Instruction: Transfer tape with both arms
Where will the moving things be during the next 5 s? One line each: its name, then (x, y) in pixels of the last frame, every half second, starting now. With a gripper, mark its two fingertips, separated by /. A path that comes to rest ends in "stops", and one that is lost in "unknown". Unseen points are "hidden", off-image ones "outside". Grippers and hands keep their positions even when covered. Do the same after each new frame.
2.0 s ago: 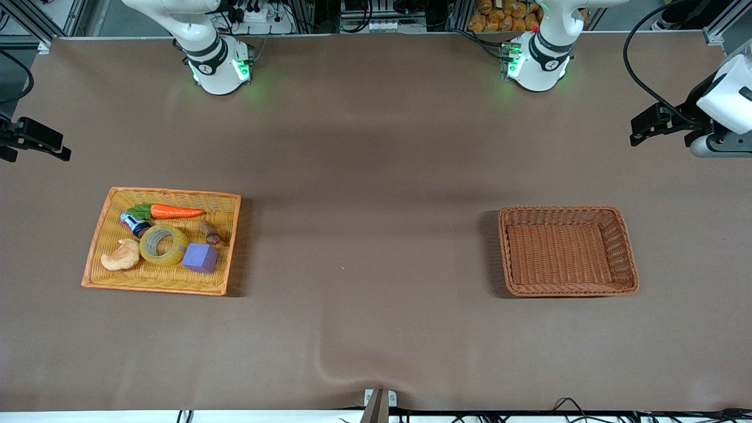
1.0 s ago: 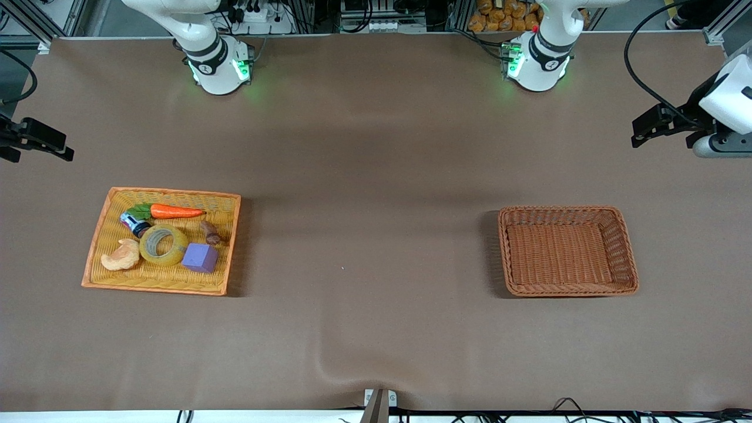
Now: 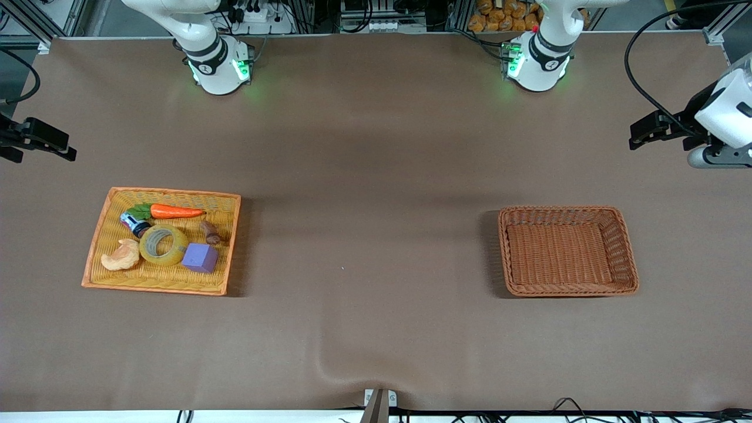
yellow tape roll: (163, 244) (163, 244) (163, 244) (163, 244) (164, 245) (162, 245) (156, 243) (193, 230) (312, 220) (369, 221) (378, 222)
robot's left gripper: (632, 146)/(682, 146) (624, 147)/(672, 148) (615, 154)/(662, 155) (611, 158)/(659, 160) (606, 184)/(653, 186) (595, 218)/(638, 212) (574, 262)/(609, 246) (530, 297)/(559, 275) (500, 308)/(521, 278) (487, 299)/(504, 266) (481, 294)/(494, 258)
robot's right gripper: (23, 158)/(73, 156) (23, 158)/(73, 156) (60, 192)/(105, 189) (140, 234)/(174, 229) (150, 237)/(181, 230) (161, 238)/(187, 231) (169, 234)/(176, 232) (184, 217)/(192, 215) (326, 211)/(334, 211) (389, 221)/(397, 222) (368, 223)/(392, 226)

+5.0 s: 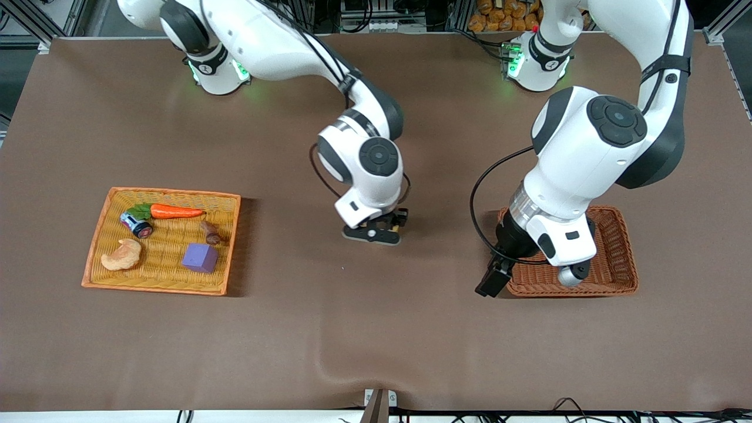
yellow tape roll: (378, 222) (378, 222) (378, 222) (378, 222) (378, 222) (378, 222) (419, 234) (482, 252) (542, 269) (550, 266) (557, 254)
robot's left gripper: (481, 292)/(494, 257) (442, 278)/(460, 247) (378, 237)/(403, 216) (368, 224)/(393, 207) (377, 222)/(401, 204) (384, 219)/(400, 206) (388, 221)/(394, 216) (426, 231)/(432, 224) (550, 254)/(553, 245) (560, 250)/(562, 242) (562, 240)/(564, 233)
robot's right gripper: (362, 221)/(388, 225) (262, 220)/(302, 228) (147, 211)/(188, 215) (96, 185)/(136, 189) (32, 139)/(76, 146) (1, 129)/(51, 137) (2, 138)/(51, 147) (11, 149)/(58, 156) (14, 158)/(62, 164) (19, 158)/(67, 161) (26, 158)/(74, 160)

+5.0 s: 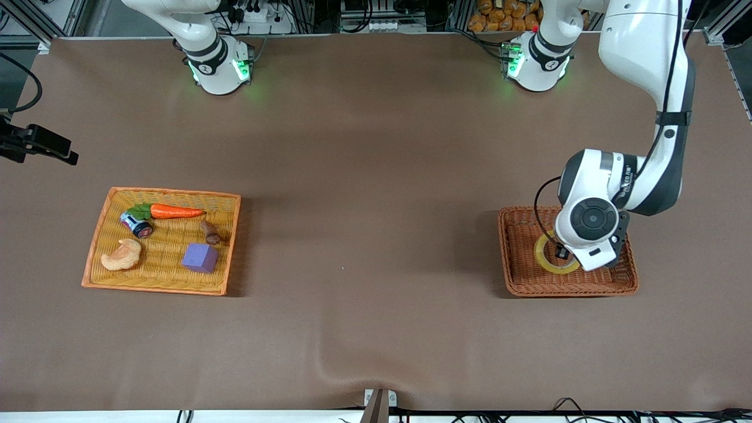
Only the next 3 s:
robot's left gripper: (563, 238)/(565, 231) (567, 242)/(572, 224) (600, 247)/(622, 217) (593, 209)/(634, 198) (630, 167)/(678, 168) (623, 141)/(673, 147) (613, 142)/(662, 148)

